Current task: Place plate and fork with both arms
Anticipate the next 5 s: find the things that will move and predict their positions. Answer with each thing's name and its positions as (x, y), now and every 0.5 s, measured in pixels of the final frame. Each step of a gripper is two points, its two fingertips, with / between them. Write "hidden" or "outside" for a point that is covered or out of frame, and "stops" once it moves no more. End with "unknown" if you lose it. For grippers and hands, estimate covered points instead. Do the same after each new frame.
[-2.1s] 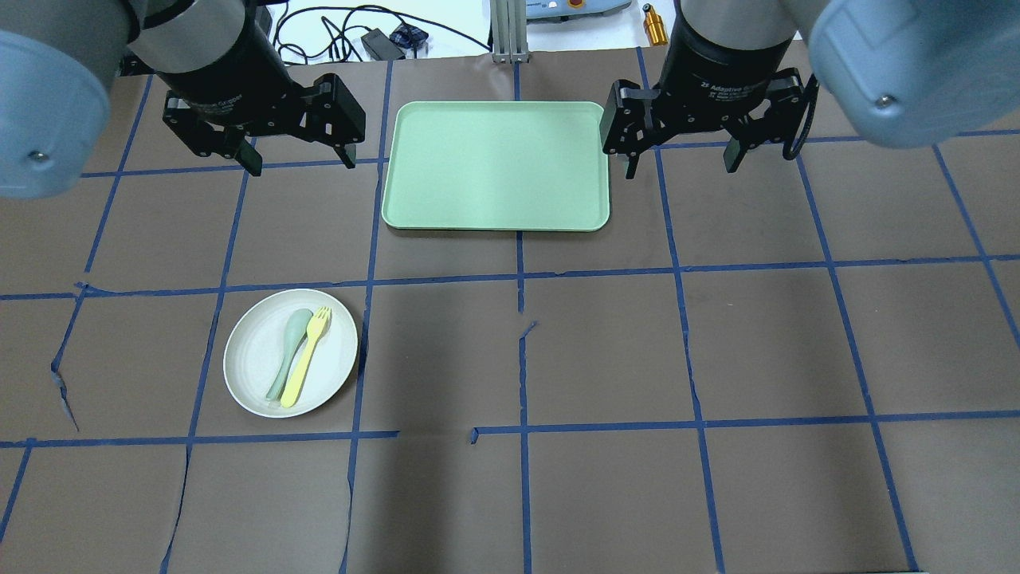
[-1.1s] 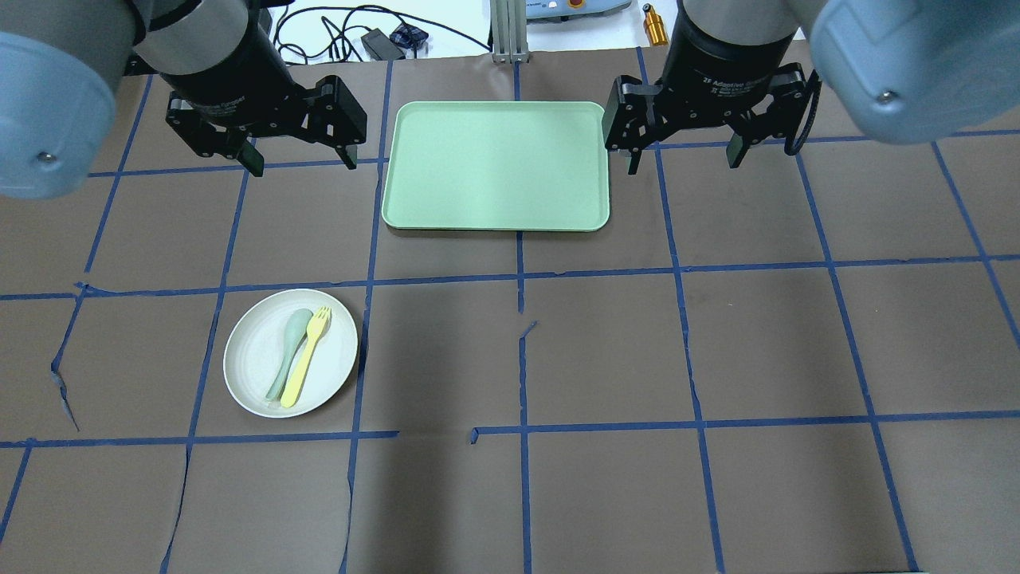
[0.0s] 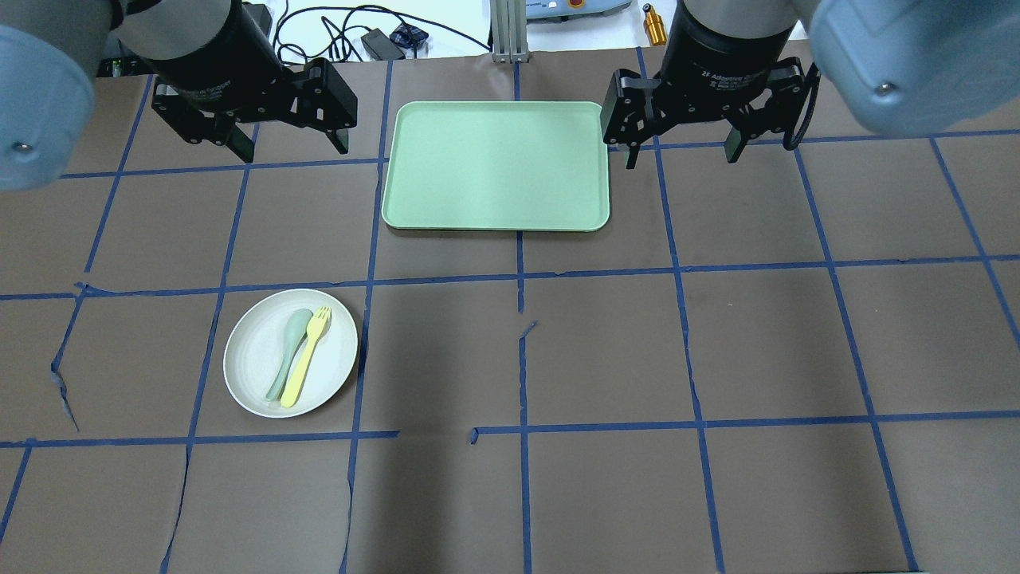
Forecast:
white round plate: (290, 352) (290, 352) (290, 352) (290, 352) (290, 352) (290, 352) (303, 329) (330, 284) (356, 239) (411, 195) (469, 156)
yellow plastic fork: (306, 356) (306, 356) (306, 356) (306, 356) (306, 356) (306, 356) (318, 333) (343, 290) (367, 246) (420, 201) (474, 161)
pale green spoon: (290, 351) (290, 351) (290, 351) (290, 351) (290, 351) (290, 351) (302, 329) (326, 286) (350, 243) (403, 200) (458, 162)
robot's left gripper: (256, 156)/(342, 146) (254, 158)/(340, 148) (255, 159)/(341, 150) (236, 165)/(315, 150) (196, 265)/(261, 251) (208, 329)/(264, 322) (215, 369)/(245, 366) (239, 351)/(245, 350) (287, 263)/(289, 262) (369, 193)/(371, 192) (413, 171)/(415, 170)

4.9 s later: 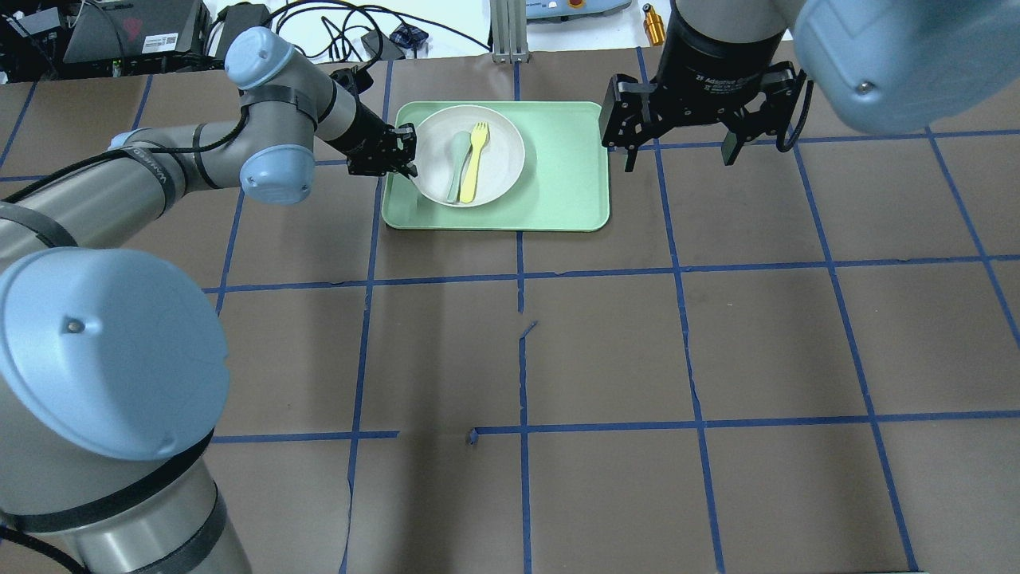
robot's left gripper: (411, 172)/(413, 171) (420, 167)/(424, 164) (377, 166)/(409, 151) (286, 168)/(350, 150) (269, 219)/(347, 205) (276, 243)/(357, 233) stops
robot's right gripper: (632, 163)/(722, 157) (632, 163)/(722, 157) (632, 163)/(723, 158) (631, 165)/(720, 159) (598, 140)/(680, 137) (509, 131)/(572, 133) (473, 148)/(525, 149) (477, 161)/(513, 163) (480, 163)/(502, 165) (475, 165)/(496, 167) (478, 167)/(493, 168)

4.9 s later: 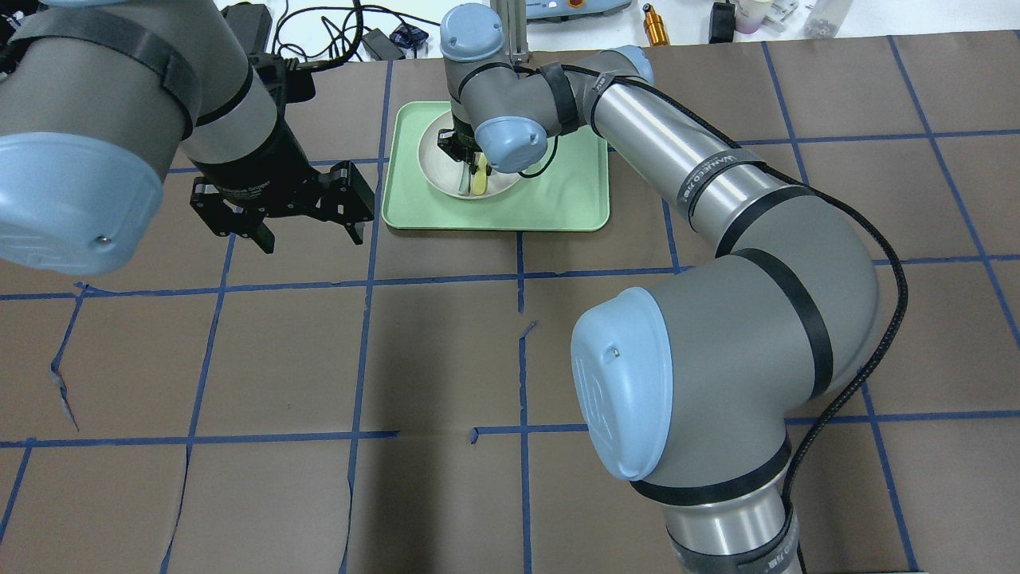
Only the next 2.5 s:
yellow plastic fork: (481, 156) (486, 158) (526, 159) (562, 165) (566, 175) (566, 175)
robot's right gripper: (477, 166)/(494, 168) (483, 166)/(496, 167) (527, 153)/(540, 152) (560, 177)/(572, 176) (572, 164)/(608, 161) (632, 149)/(702, 146)

